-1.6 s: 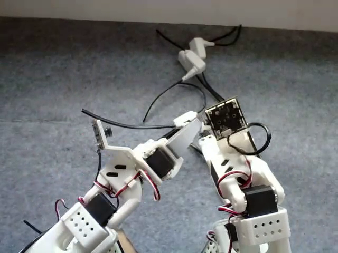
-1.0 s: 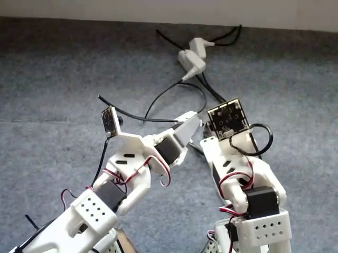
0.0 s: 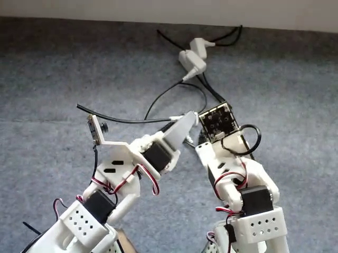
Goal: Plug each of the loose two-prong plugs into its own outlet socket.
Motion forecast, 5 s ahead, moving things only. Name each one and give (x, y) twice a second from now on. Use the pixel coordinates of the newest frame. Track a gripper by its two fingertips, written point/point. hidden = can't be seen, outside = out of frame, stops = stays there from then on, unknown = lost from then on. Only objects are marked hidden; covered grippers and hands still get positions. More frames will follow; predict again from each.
white two-prong plug with black cord: (186, 120) (193, 128) (200, 137) (188, 123) (210, 149) (214, 156) (210, 155) (202, 151) (183, 142) (168, 134) (168, 134)
white outlet socket with black cord: hidden hidden (228, 193) (228, 193) (228, 193) (225, 193) (222, 195) (220, 195) (214, 195) (210, 195) hidden
left gripper: (187, 118)/(194, 112) (195, 127)/(201, 122) (202, 136)/(208, 131) (189, 120)/(195, 113) (207, 143)/(219, 145) (209, 150)/(223, 153) (205, 149)/(218, 153) (196, 145)/(210, 149) (177, 136)/(191, 138) (162, 129)/(176, 130) (162, 129)/(176, 130)
right gripper: (202, 130)/(222, 124) (205, 134)/(225, 128) (209, 139)/(228, 132) (237, 160)/(257, 154) (245, 183)/(263, 180) (237, 192)/(255, 186) (231, 194)/(247, 186) (232, 187)/(250, 182) (217, 189)/(234, 181) (206, 192)/(221, 182) (207, 189)/(220, 182)

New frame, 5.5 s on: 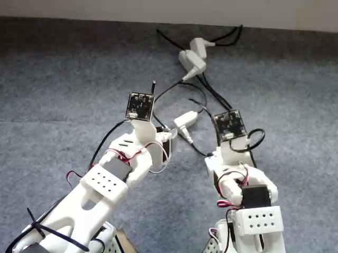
white two-prong plug with black cord: (168, 134) (168, 135) (168, 134) (172, 136) (190, 146) (202, 156) (200, 169) hidden (199, 162) (174, 137) (152, 122)
white outlet socket with black cord: hidden hidden hidden (201, 169) (202, 169) (203, 170) (203, 169) (204, 166) (205, 167) (204, 167) (186, 167)
left gripper: (162, 129)/(176, 130) (162, 130)/(175, 131) (162, 128)/(176, 129) (166, 130)/(180, 131) (184, 139)/(198, 141) (196, 148)/(211, 152) (192, 164)/(205, 168) (193, 166)/(205, 170) (195, 157)/(208, 161) (169, 132)/(183, 133) (146, 118)/(160, 115)
right gripper: (216, 154)/(226, 151) (214, 154)/(223, 157) (195, 168)/(209, 169) (198, 166)/(216, 170) (224, 171)/(241, 177) (243, 176)/(261, 183) (243, 177)/(261, 184) (243, 177)/(261, 184) (238, 177)/(257, 183) (220, 180)/(240, 181) (192, 178)/(210, 171)

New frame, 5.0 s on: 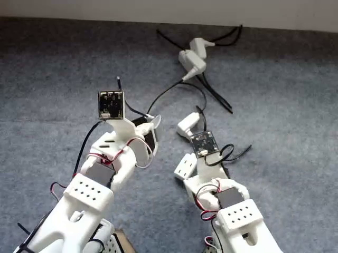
white two-prong plug with black cord: (152, 122) (161, 125) (171, 147) (176, 162) (177, 172) (178, 179) (179, 173) (182, 168) (181, 167) (179, 169) (183, 169)
left gripper: (146, 118)/(160, 115) (154, 120)/(168, 119) (165, 139)/(179, 142) (171, 154)/(185, 160) (174, 162)/(187, 169) (173, 170)/(186, 176) (174, 163)/(188, 169) (176, 159)/(190, 165) (175, 158)/(189, 163) (174, 160)/(187, 166) (178, 160)/(191, 166)
right gripper: (192, 178)/(210, 171) (201, 178)/(219, 173) (211, 177)/(231, 175) (213, 177)/(233, 176) (213, 177)/(233, 176) (213, 177)/(233, 176) (212, 178)/(232, 177) stops

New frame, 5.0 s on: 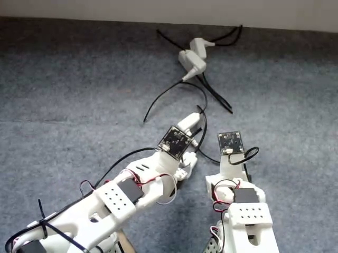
white two-prong plug with black cord: (183, 169) (182, 170) (181, 172) (180, 174) (178, 170) (177, 167) (176, 169) (175, 172) (170, 172) (162, 168) (156, 165)
white outlet socket with black cord: (186, 166) (186, 166) (186, 166) (186, 167) (185, 165) (184, 164) (184, 165) (183, 167) (179, 166) (174, 164) (170, 161)
left gripper: (178, 160)/(191, 166) (178, 160)/(191, 167) (179, 161)/(191, 168) (179, 161)/(191, 169) (176, 158)/(189, 164) (174, 157)/(187, 162) (172, 159)/(187, 165) (171, 165)/(191, 174) (155, 162)/(178, 169) (129, 152)/(153, 154) (107, 145)/(131, 142)
right gripper: (211, 179)/(231, 177) (211, 180)/(231, 177) (211, 180)/(231, 177) (211, 180)/(231, 177) (210, 180)/(230, 177) (209, 180)/(229, 177) (209, 180)/(229, 177) (209, 180)/(229, 177) (207, 176)/(227, 172) (204, 168)/(224, 164) (195, 161)/(214, 157)

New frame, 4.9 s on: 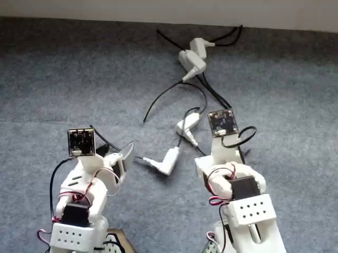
white two-prong plug with black cord: (156, 165) (155, 164) (153, 165) (152, 150) (157, 111) (166, 75) (167, 67) stops
white outlet socket with black cord: (170, 161) (170, 161) (167, 162) (165, 163) hidden (180, 62) stops
joined white plug and socket: (194, 64) (194, 64) (194, 64) (194, 64) (194, 65) (196, 67) (200, 71) (201, 72) hidden hidden hidden
left gripper: (108, 145)/(133, 142) (101, 147)/(125, 143) (101, 147)/(125, 143) (101, 147)/(125, 143) (101, 147)/(125, 143) (101, 147)/(125, 143) (104, 148)/(128, 144) stops
right gripper: (201, 161)/(221, 157) (168, 161)/(186, 155) (163, 162)/(177, 159) (161, 145)/(174, 145) (167, 104)/(179, 105) (175, 67)/(187, 68) (192, 61)/(211, 62) (207, 80)/(225, 83) (180, 110)/(198, 114) (180, 124)/(197, 127) (179, 105)/(192, 109)

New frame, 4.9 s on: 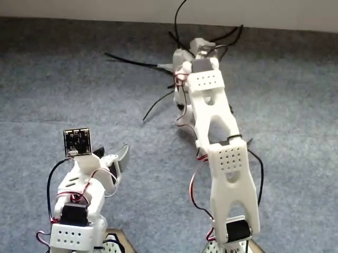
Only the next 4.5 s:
joined white plug and socket: (187, 122) hidden hidden (178, 90) stops
left gripper: (104, 148)/(128, 144) (104, 148)/(128, 144) (103, 146)/(128, 143) (102, 144)/(127, 141) (93, 144)/(123, 146) (83, 151)/(118, 157) (83, 161)/(117, 168) (99, 149)/(129, 155) (108, 160)/(134, 164) (107, 165)/(130, 168)
right gripper: (181, 117)/(193, 121) (173, 58)/(187, 61) (223, 61)/(239, 66) (274, 63)/(291, 72) (288, 57)/(309, 65) (260, 59)/(285, 65) (219, 102)/(248, 102) (209, 135)/(233, 133) (208, 163)/(229, 161) (208, 163)/(223, 160)

